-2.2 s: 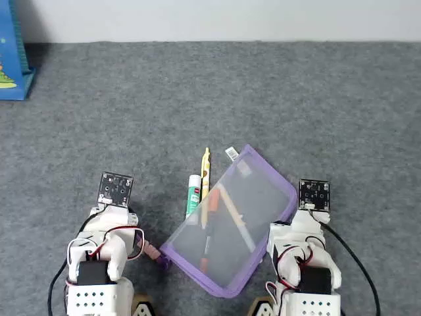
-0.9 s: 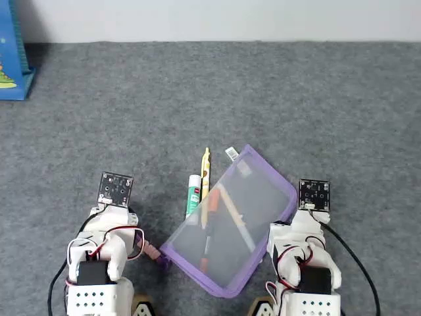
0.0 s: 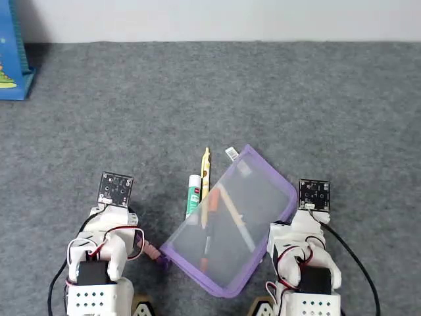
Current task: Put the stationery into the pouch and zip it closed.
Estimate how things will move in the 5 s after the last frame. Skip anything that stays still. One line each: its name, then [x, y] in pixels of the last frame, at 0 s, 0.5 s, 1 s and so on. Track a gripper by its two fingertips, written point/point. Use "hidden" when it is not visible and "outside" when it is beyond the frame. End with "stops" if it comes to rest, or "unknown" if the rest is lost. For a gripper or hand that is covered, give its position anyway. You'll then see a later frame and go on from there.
purple mesh zipper pouch: [232, 223] [232, 223] [232, 223] [234, 223] [235, 223] [235, 223] [234, 215] [219, 204] [214, 202] [214, 202] [203, 181]
white and cream pen: [236, 217] [236, 217] [236, 217] [237, 218] [238, 219] [238, 219] [237, 215] [231, 205] stops
eraser with barcode sleeve: [238, 162] [238, 162] [238, 162] [238, 162] [238, 162] [238, 162] [238, 162] [230, 156] [228, 155] [228, 155] hidden
left gripper: [122, 207]/[128, 208] [130, 208]/[136, 209] [134, 207]/[140, 208] [113, 196]/[119, 197] [92, 191]/[99, 191] stops
right gripper: [289, 220]/[296, 220] [289, 220]/[296, 220] [289, 219]/[296, 219] [288, 212]/[297, 213] [287, 207]/[297, 208] [285, 214]/[296, 213] [280, 207]/[290, 206] [261, 183]/[270, 181] [252, 180]/[261, 177] [247, 210]/[256, 207] [230, 200]/[238, 196]

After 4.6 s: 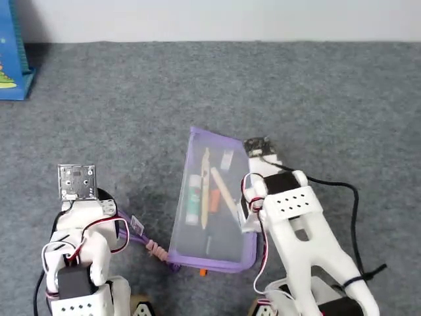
purple mesh zipper pouch: [214, 202] [201, 175] [191, 160] [190, 158] [189, 157] [187, 154] [184, 138] [182, 127] stops
white and cream pen: [229, 203] [229, 203] [230, 204] [231, 205] [232, 206] [232, 206] hidden hidden [233, 206] [234, 206] [238, 205]
orange and black marker: [209, 232] [209, 232] [209, 232] [209, 232] [209, 232] [209, 232] [210, 232] [211, 232] [211, 232] [213, 232] [224, 234]
green and white glue stick: [193, 199] [192, 198] [192, 197] hidden hidden hidden [199, 196] hidden hidden [200, 197] [207, 201]
yellow pen: [205, 188] [205, 188] [205, 188] [205, 188] [205, 188] [205, 188] [208, 189] [209, 190] [209, 190] [211, 190] [217, 190]
left gripper: [91, 189]/[97, 188] [91, 189]/[97, 188] [83, 191]/[90, 190] [65, 195]/[72, 194] [54, 198]/[60, 196] stops
right gripper: [246, 217]/[255, 214] [226, 195]/[234, 192] [207, 185]/[214, 181] [187, 199]/[195, 194] [172, 208]/[180, 202] [164, 204]/[172, 199] [171, 189]/[180, 186] [169, 185]/[182, 181] [157, 190]/[176, 186] [154, 189]/[175, 185] [160, 191]/[178, 188]

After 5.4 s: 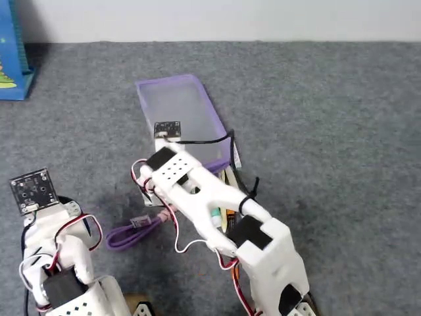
left gripper: [53, 197]/[60, 196] [53, 197]/[59, 195] [53, 197]/[59, 195] [53, 197]/[59, 195] [53, 197]/[59, 195] [53, 197]/[59, 195] [53, 197]/[59, 195] [60, 192]/[73, 189] [97, 170]/[136, 168] [123, 159]/[162, 158] [133, 159]/[167, 160]
right gripper: [166, 193]/[180, 190] [168, 192]/[181, 189] [170, 193]/[180, 190] [166, 195]/[174, 193] [164, 195]/[171, 193] [164, 197]/[171, 194] [178, 185]/[184, 182] [192, 173]/[197, 169] [192, 168]/[197, 165] [190, 159]/[196, 156] [187, 166]/[192, 162]

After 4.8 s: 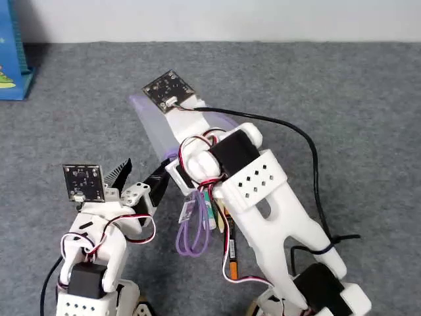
purple mesh zipper pouch: [186, 128] [183, 132] [184, 135] [181, 141] [175, 148] [158, 157] [157, 150] [160, 143] [158, 145] [152, 152] [148, 153]
left gripper: [130, 159]/[168, 159] [137, 159]/[165, 161] [141, 161]/[152, 163] [135, 166]/[141, 168] [126, 172]/[131, 173] [107, 167]/[113, 167] [111, 162]/[117, 163] [117, 162]/[124, 163] [116, 158]/[122, 159] [107, 151]/[113, 153] [101, 147]/[106, 148]
right gripper: [187, 163]/[193, 159] [186, 169]/[191, 166] [191, 170]/[197, 167] [213, 164]/[225, 160] [241, 155]/[260, 150] [259, 156]/[283, 152] [258, 159]/[283, 155] [256, 160]/[281, 156] [256, 160]/[281, 156] [256, 160]/[281, 156] [249, 167]/[272, 163]

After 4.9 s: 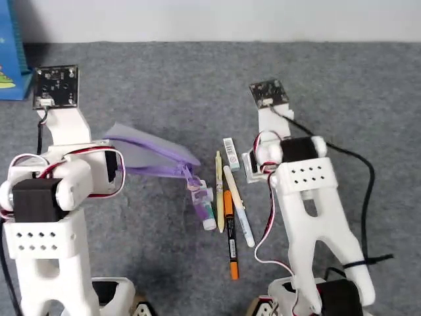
purple mesh zipper pouch: [149, 153] [142, 158] stops
white and cream pen: [239, 206] [239, 206] [239, 207] [244, 210] [247, 200] [220, 183] [194, 158] [167, 135] [168, 155] hidden hidden
right gripper: [252, 166]/[276, 161] [230, 178]/[250, 172] [227, 182]/[235, 179] [230, 179]/[239, 176] [233, 169]/[245, 165] [212, 162]/[226, 158] [189, 145]/[206, 140] [165, 128]/[183, 120] [144, 130]/[165, 112] [153, 145]/[174, 125] [197, 163]/[220, 149]

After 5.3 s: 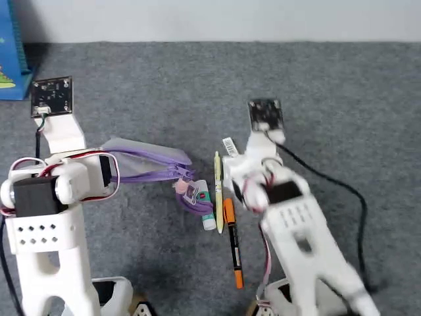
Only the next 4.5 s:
purple mesh zipper pouch: [144, 161] [144, 161] [147, 159] [146, 159] [148, 161] [153, 165] stops
eraser with barcode sleeve: [233, 154] hidden [235, 155] [245, 154] [249, 154] [228, 171] [187, 173] [152, 159] [146, 157] [149, 155]
left gripper: [98, 153]/[104, 154] [98, 153]/[104, 154] [101, 155]/[107, 156] [100, 154]/[106, 155] [102, 154]/[108, 155] [108, 156]/[114, 157] stops
right gripper: [227, 174]/[253, 165] [224, 147]/[244, 142] [228, 148]/[238, 145] [237, 144]/[247, 141] [239, 149]/[254, 144] [216, 175]/[236, 166] [178, 179]/[196, 167] [142, 162]/[158, 148] [136, 158]/[152, 143] [138, 156]/[161, 131]

